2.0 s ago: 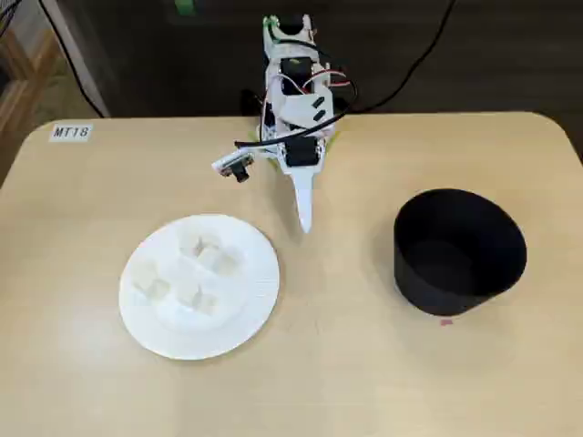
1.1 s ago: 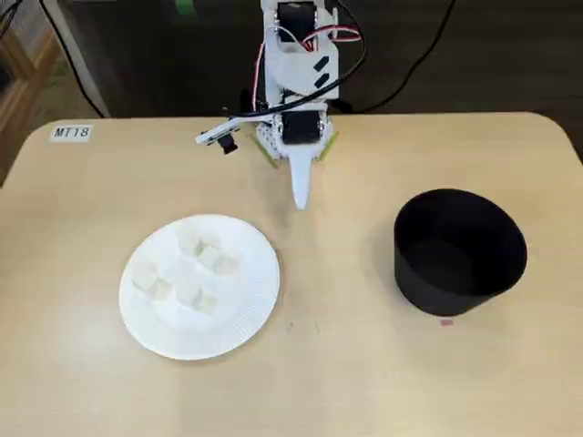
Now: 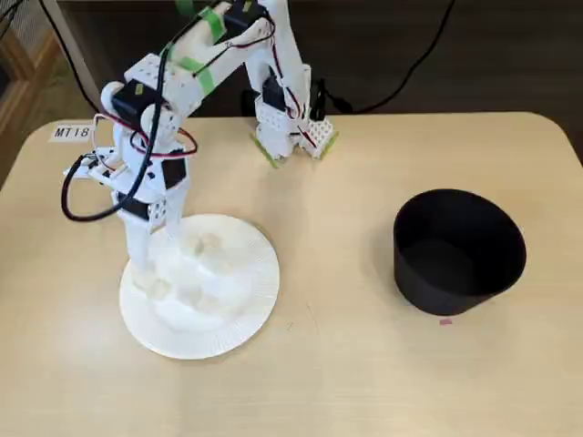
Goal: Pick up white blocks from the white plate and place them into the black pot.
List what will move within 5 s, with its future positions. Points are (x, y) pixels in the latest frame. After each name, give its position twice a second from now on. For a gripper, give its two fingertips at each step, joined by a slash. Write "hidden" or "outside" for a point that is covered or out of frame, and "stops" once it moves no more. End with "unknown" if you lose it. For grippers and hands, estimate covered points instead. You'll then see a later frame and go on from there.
white block: (145, 278) (145, 278) (148, 282) (151, 287) (151, 289) (198, 275) (317, 240) (440, 226) (461, 278) stops
white robot gripper: (173, 239)/(140, 270) (172, 246)/(139, 279) (169, 254)/(136, 288) (166, 262)/(133, 297) (162, 274)/(138, 300) (205, 269)/(193, 288) (318, 238)/(318, 254) (437, 228)/(455, 234) (433, 225)/(461, 238) (273, 213)/(275, 219) (228, 213)/(214, 229)

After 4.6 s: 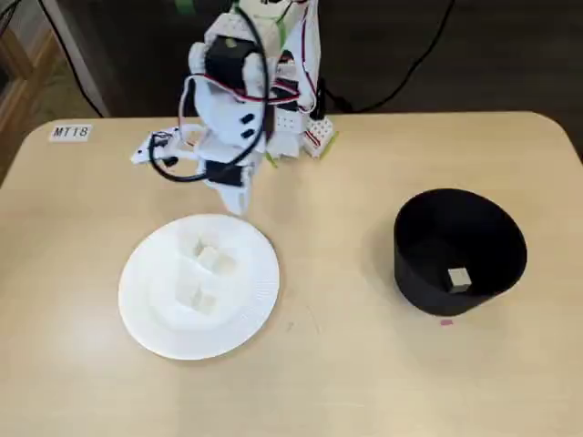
white block: (458, 280) (458, 280) (458, 280) (458, 280) (458, 280) (458, 280) (461, 279) (473, 275) stops
white block: (190, 242) (190, 242) (190, 242) (237, 230) (283, 218) (347, 209) (455, 225) (443, 271) (437, 252) stops
white robot gripper: (241, 210)/(238, 216) (225, 213)/(208, 233) (209, 217)/(179, 249) (248, 213)/(230, 239) (288, 210)/(282, 229) (346, 208)/(354, 219) (452, 214)/(481, 216) (423, 224)/(454, 221) (262, 233)/(260, 244) (209, 249)/(191, 283) (199, 268)/(179, 305)

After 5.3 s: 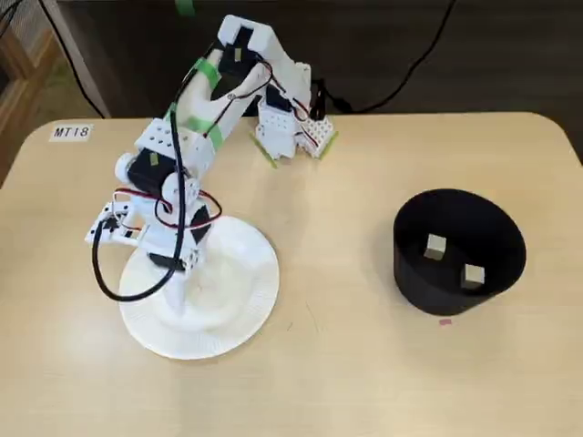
white block: (189, 292) (186, 292) (377, 240) (485, 223) (467, 257) (452, 284) (449, 283) stops
white block: (210, 256) (210, 256) (210, 256) (210, 256) (210, 256) (210, 256) (210, 256) (210, 256) (210, 256) (211, 258) (166, 261)
white robot gripper: (197, 279)/(178, 313) (190, 286)/(180, 305) (373, 240)/(391, 249) (475, 216)/(512, 219) (458, 224)/(498, 229) (419, 229)/(456, 234) (297, 219)/(303, 224) (236, 223)/(219, 243) (223, 236)/(196, 272) (220, 249)/(200, 278) (175, 250)/(153, 271)

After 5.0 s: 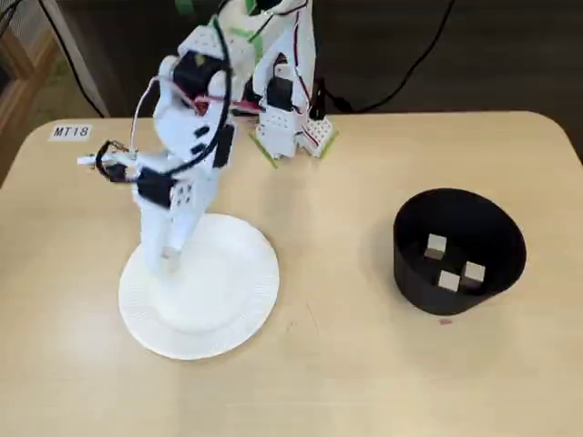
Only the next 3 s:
white block: (166, 261) (320, 233) (479, 196) (469, 211) (464, 232) (462, 256) (460, 281)
white robot gripper: (175, 250)/(153, 271) (320, 224)/(316, 231) (467, 201)/(501, 193) (458, 214)/(492, 203) (423, 215)/(450, 208) (371, 210)/(387, 208) (319, 205)/(323, 208)

